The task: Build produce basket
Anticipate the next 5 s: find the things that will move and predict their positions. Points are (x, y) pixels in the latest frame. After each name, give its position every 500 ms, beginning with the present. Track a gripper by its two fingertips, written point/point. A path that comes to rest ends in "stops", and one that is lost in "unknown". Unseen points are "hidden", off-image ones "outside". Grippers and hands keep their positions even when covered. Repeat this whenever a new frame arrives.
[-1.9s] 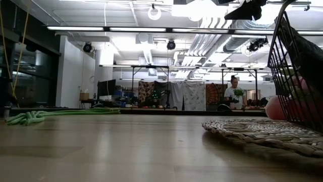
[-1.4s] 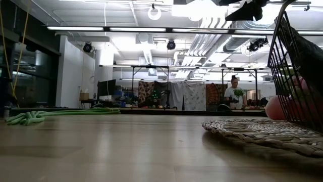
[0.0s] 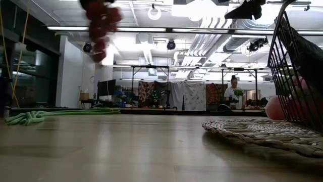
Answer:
red grape bunch: (101, 26) (136, 6) (139, 5) (147, 5) (193, 4) (248, 3) hidden hidden hidden (319, 31) (319, 31)
robot's left gripper: (108, 7)/(108, 7) outside outside outside outside outside outside outside outside outside outside
robot's right gripper: (218, 3)/(225, 18) outside/(222, 10) outside/(221, 8) outside/(207, 16) outside/(210, 1) outside outside stops

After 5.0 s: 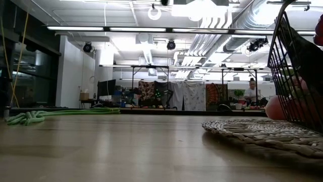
pink peach: (279, 108) (279, 108) (279, 108) (279, 108) (279, 108) (279, 108) (279, 108) (280, 108) (282, 108) (255, 84) (213, 3)
robot's right gripper: outside outside outside outside (238, 28)/(256, 37) (263, 86)/(289, 85) (265, 100)/(293, 100) (270, 113)/(301, 114) (269, 112)/(298, 112) (249, 90)/(267, 93) outside/(212, 14)

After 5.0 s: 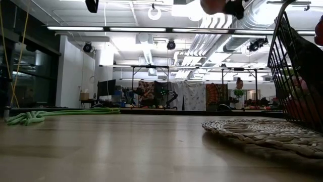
pink peach: (213, 3) hidden hidden hidden hidden (293, 49) (292, 56) (292, 64) stops
robot's right gripper: outside/(212, 14) outside outside (312, 7)/(311, 36) (292, 33)/(296, 52) (300, 50)/(303, 63) (305, 46)/(307, 62) (255, 10)/(264, 33) (203, 15)/(206, 37) outside/(193, 5) outside/(195, 8)

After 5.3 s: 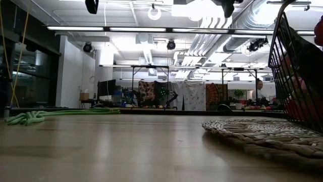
long green bean bundle: (58, 115) (58, 115) (58, 115) (58, 115) (58, 115) (58, 115) (58, 115) (58, 115) (59, 114) (94, 89) (128, 64)
robot's left gripper: outside outside outside (121, 12)/(123, 8) (118, 69)/(127, 67) (112, 97)/(120, 98) (108, 104)/(115, 106) (106, 109)/(110, 110) (109, 108)/(109, 108) (126, 55)/(127, 55) outside

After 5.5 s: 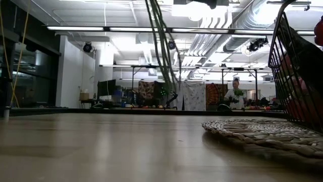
long green bean bundle: (163, 38) (143, 30) (158, 33) (152, 31) (164, 28) (147, 23) (153, 22) (154, 19) (156, 18) (175, 20) (212, 18)
robot's right gripper: outside outside/(166, 14) (142, 12)/(149, 26) (141, 11)/(147, 26) (139, 8)/(146, 24) (138, 5)/(144, 20) (139, 3)/(144, 16) (140, 7)/(142, 11) (140, 7)/(140, 8) (156, 10)/(156, 10) (184, 13)/(184, 13)

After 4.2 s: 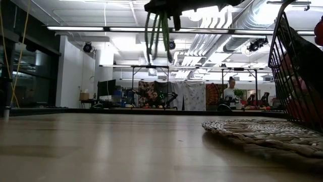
pink peach: (292, 65) (292, 65) (292, 65) (292, 65) (292, 65) (292, 65) (292, 65) (285, 63) stops
long green bean bundle: (159, 18) (186, 21) (230, 16) (265, 19) hidden hidden hidden hidden hidden hidden hidden
black wire basket: (300, 76) (300, 76) (300, 76) (300, 76) (300, 76) (300, 76) (300, 76) (294, 75) stops
robot's left gripper: outside outside outside outside outside outside outside outside outside (299, 22)/outside outside
robot's right gripper: (145, 8)/(145, 8) (167, 12)/(167, 12) (203, 14)/(203, 14) (244, 22)/(244, 22) (277, 22)/(277, 22) outside outside outside outside outside outside

